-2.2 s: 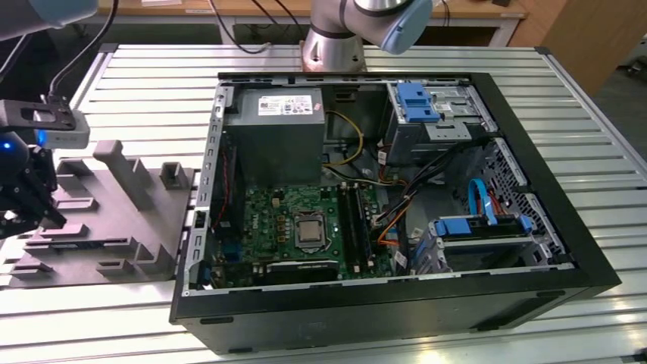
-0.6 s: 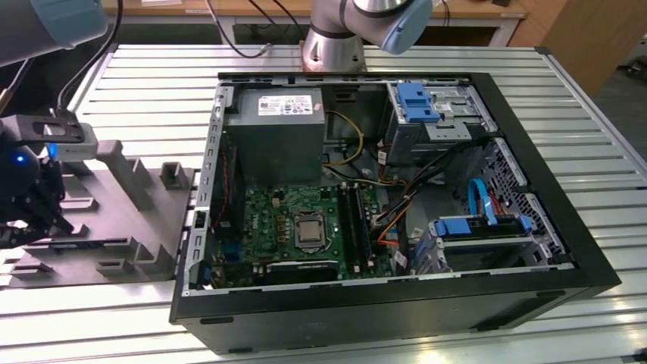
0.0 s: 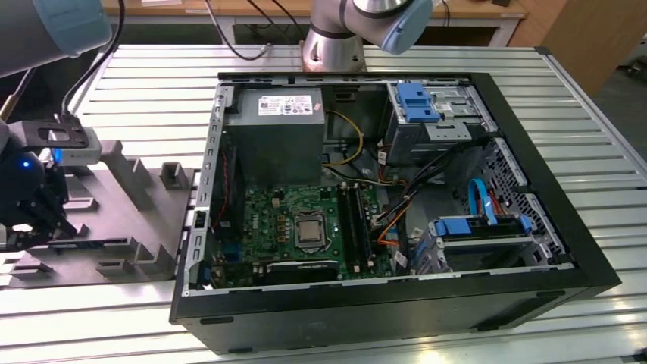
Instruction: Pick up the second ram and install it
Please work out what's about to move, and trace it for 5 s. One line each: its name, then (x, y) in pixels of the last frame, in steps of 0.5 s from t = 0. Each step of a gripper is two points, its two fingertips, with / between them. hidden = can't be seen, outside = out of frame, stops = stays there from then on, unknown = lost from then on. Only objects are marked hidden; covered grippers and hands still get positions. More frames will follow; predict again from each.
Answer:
gripper: (74, 245)/(74, 245) (75, 245)/(75, 245) (75, 245)/(74, 246) (77, 239)/(72, 252) (78, 240)/(73, 253) (80, 242)/(75, 255) stops

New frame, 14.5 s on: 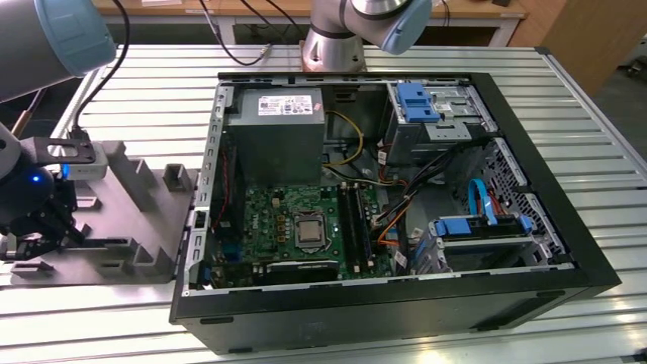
RAM stick: (80, 245) (79, 244) (79, 244) (79, 244) (78, 243) (78, 243) (78, 243) (78, 243) (76, 240) (71, 237) (66, 232)
gripper: (82, 250)/(81, 251) (82, 250)/(81, 251) (81, 250)/(81, 251) (81, 249)/(80, 250) (80, 249)/(80, 250) (80, 249)/(80, 250) (80, 249)/(80, 250) (80, 249)/(79, 250) (77, 246)/(77, 248) (73, 243)/(73, 244) (68, 239)/(67, 240)

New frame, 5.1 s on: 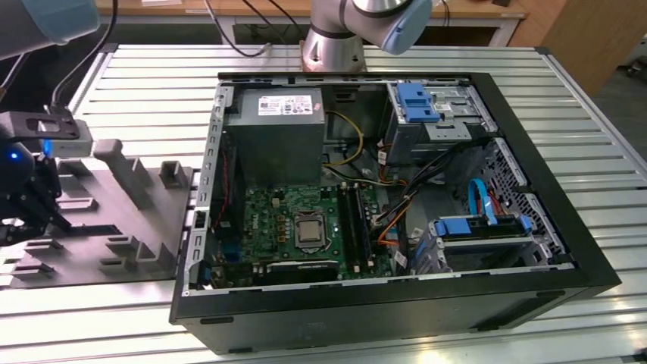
RAM stick: (65, 232) (59, 226) (53, 221) (47, 215) (41, 209) (35, 203) (30, 199) (27, 196) (25, 194) (20, 191) (14, 185)
gripper: (66, 238)/(66, 239) (61, 233)/(60, 234) (54, 228)/(54, 229) (48, 223)/(47, 224) (41, 217)/(40, 218) (35, 211)/(34, 212) (29, 207)/(28, 208) (26, 204)/(25, 205) (25, 204)/(24, 205) (21, 200)/(20, 201) (15, 194)/(14, 195)

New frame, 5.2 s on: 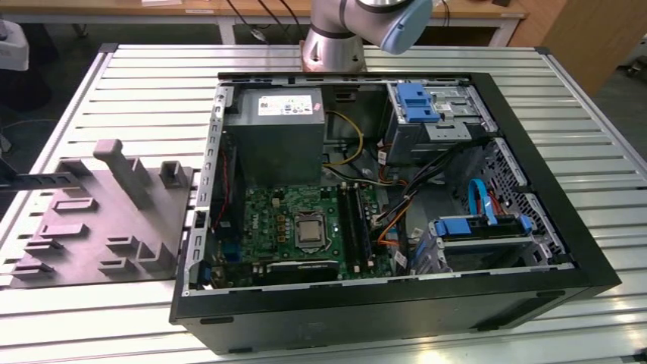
RAM stick: (12, 183) (7, 175) (6, 164) (4, 155) (3, 149) (3, 149) (5, 149) (7, 149) (13, 149) (24, 148) (33, 148)
gripper: (12, 191)/(11, 193) (3, 183)/(2, 185) outside outside outside outside outside outside (10, 158)/(9, 159) (25, 157)/(25, 159) (40, 157)/(39, 158)

